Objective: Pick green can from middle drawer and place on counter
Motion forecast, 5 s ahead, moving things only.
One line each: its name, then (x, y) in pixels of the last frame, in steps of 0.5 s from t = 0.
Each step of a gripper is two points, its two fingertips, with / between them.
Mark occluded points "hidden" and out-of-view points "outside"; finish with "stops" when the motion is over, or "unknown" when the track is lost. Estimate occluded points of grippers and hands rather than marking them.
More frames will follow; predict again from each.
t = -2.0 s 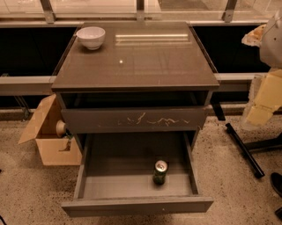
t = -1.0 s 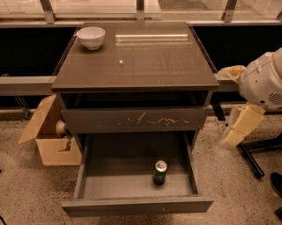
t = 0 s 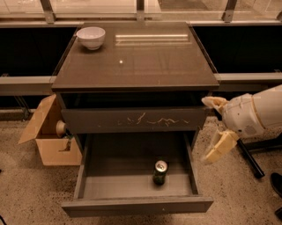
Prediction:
robot gripper: (202, 100)/(204, 161) (196, 117)/(203, 174) (190, 134)/(201, 186) (185, 136)/(196, 186) (181, 137)/(191, 186) (177, 139)/(187, 187) (173, 142)/(184, 188) (170, 143)/(180, 188) (167, 144)/(177, 188) (164, 144)/(173, 187) (162, 147)/(169, 185)

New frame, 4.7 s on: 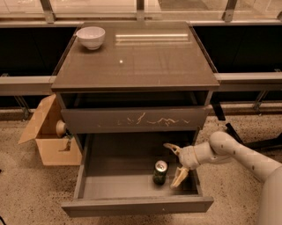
green can: (160, 173) (160, 173) (160, 173) (159, 172) (157, 172) (167, 162) (174, 156) (178, 148) (176, 129) (176, 114) (178, 106)
robot gripper: (163, 145)/(172, 187) (161, 148)/(168, 184) (158, 152)/(163, 181) (156, 158)/(159, 175) (154, 160)/(157, 177) (164, 150)/(169, 168) (173, 143)/(177, 162) (176, 134)/(182, 154) (172, 114)/(180, 133) (171, 98)/(180, 118) (173, 90)/(182, 109)

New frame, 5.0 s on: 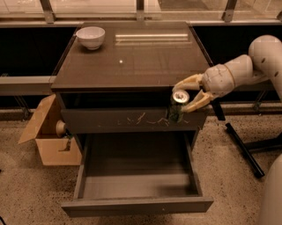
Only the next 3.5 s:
green can: (178, 106) (179, 78) (179, 66) (178, 63) stops
robot gripper: (173, 90)/(182, 109) (175, 59)/(183, 79) (176, 47)/(182, 66) (177, 44)/(180, 62) (178, 41)/(178, 57) (178, 42)/(177, 58) (178, 44)/(177, 58) (180, 42)/(178, 62)

